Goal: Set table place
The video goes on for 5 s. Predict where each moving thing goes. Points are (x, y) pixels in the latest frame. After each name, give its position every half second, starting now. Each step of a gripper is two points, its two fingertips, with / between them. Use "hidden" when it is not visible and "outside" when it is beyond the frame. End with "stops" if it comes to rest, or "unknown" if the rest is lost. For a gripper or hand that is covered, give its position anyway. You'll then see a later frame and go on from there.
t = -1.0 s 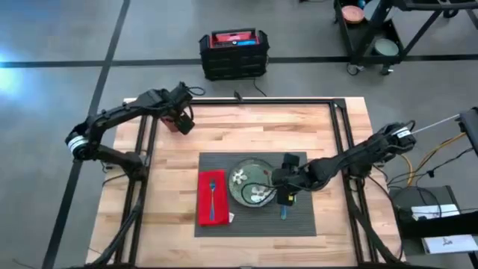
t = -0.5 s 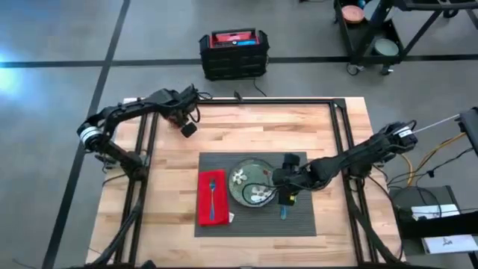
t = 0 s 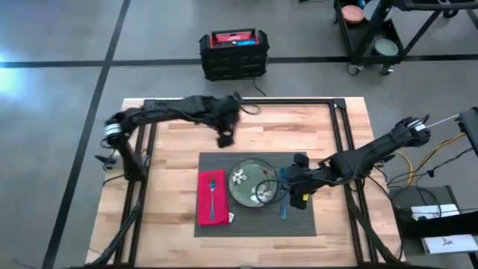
left gripper: (215, 129)/(226, 120) (230, 133)/(243, 125) (245, 136)/(260, 130) (260, 140)/(276, 135) (242, 140)/(248, 131) (214, 144)/(214, 141) (205, 152)/(205, 150) (203, 150)/(203, 149) (194, 151)/(194, 149) stops
right gripper: (282, 188)/(282, 184) (286, 187)/(286, 183) (290, 187)/(290, 182) (294, 187)/(294, 181) (290, 182)/(290, 175) (286, 171)/(286, 165) (295, 162)/(295, 161) (301, 159)/(301, 158) stops

